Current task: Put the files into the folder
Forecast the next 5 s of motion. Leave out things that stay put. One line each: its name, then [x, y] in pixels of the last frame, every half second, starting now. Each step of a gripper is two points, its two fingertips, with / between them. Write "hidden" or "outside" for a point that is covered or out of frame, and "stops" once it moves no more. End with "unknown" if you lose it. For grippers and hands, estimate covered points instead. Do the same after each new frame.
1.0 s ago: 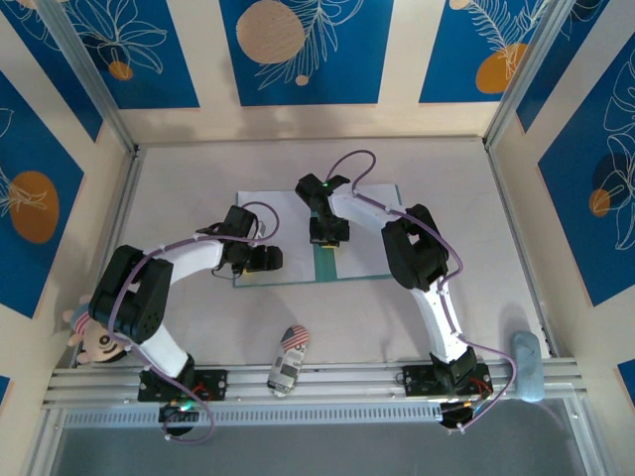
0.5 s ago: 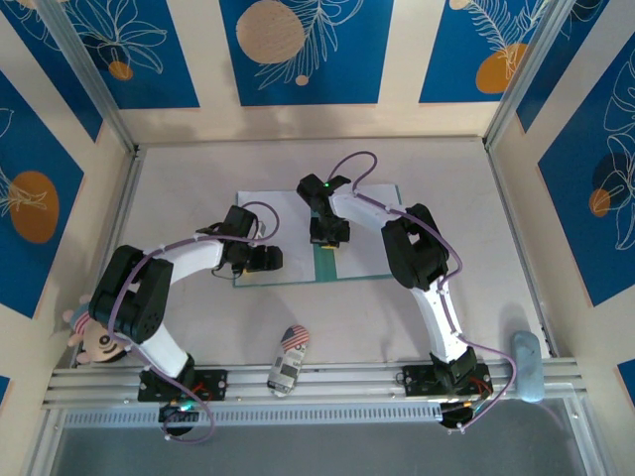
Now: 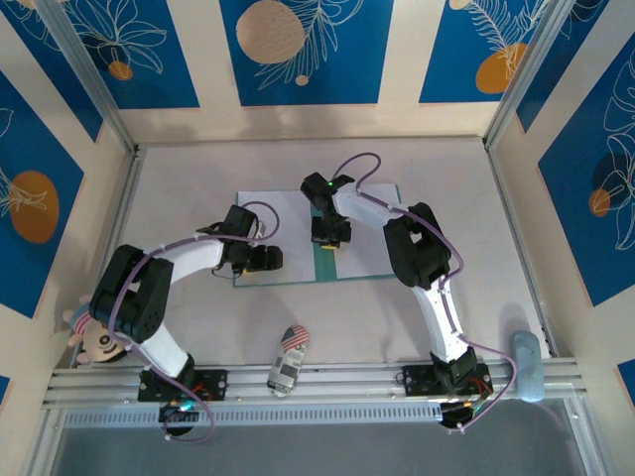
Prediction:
robot's left gripper: [255, 270]/[279, 267] [255, 270]/[279, 268] [255, 270]/[279, 268] [255, 270]/[279, 268] [243, 273]/[270, 271] [217, 288]/[248, 280] [215, 307]/[235, 297] [221, 300]/[234, 291] [218, 298]/[232, 288] [221, 298]/[233, 289] [224, 296]/[233, 288]
robot's right gripper: [330, 246]/[332, 247] [329, 245]/[331, 245] [329, 243]/[331, 243] [328, 233]/[337, 234] [338, 224]/[348, 225] [354, 233]/[363, 236] [354, 237]/[362, 240] [353, 240]/[361, 243] stops

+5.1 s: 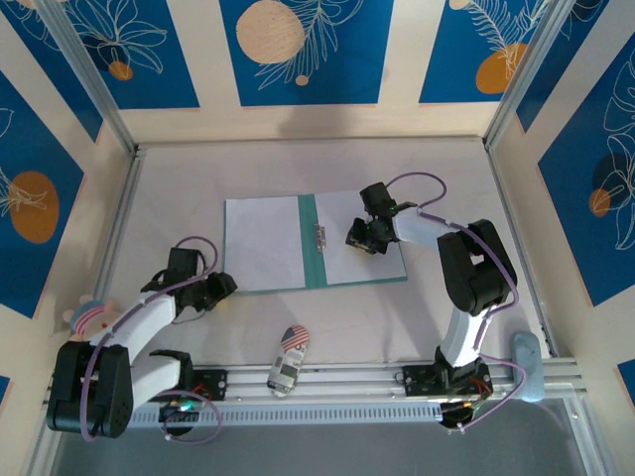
green folder with papers: [312, 240] [316, 237] [299, 227] [293, 227] [297, 228] [302, 230] stops
robot's left gripper: [225, 294]/[234, 287] [231, 278]/[231, 278] [224, 250]/[224, 250] [227, 222]/[227, 222] [287, 240]/[287, 240] [327, 259]/[327, 259] [344, 265]/[353, 269] [310, 221]/[341, 229] [188, 226]/[226, 223] [173, 238]/[208, 236] [186, 234]/[220, 235]
robot's right gripper: [351, 243]/[359, 246] [350, 242]/[358, 245] [354, 234]/[362, 237] [358, 233]/[366, 236] [365, 233]/[372, 237] [373, 233]/[380, 237] [373, 235]/[380, 239] [376, 230]/[384, 235] [412, 223]/[440, 232] [432, 230]/[465, 239] [413, 223]/[447, 223]

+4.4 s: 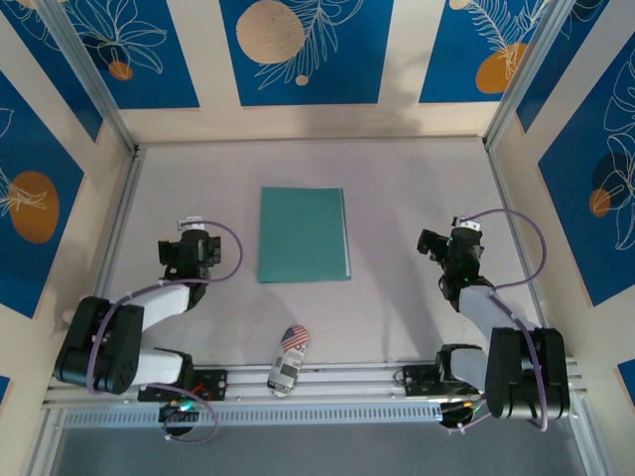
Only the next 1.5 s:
robot's left gripper: [170, 241]/[206, 238] [186, 235]/[220, 235] [184, 228]/[218, 227] [184, 228]/[218, 228]
robot's right gripper: [431, 233]/[465, 243] [416, 224]/[450, 226] [400, 226]/[431, 224] [399, 222]/[430, 220]

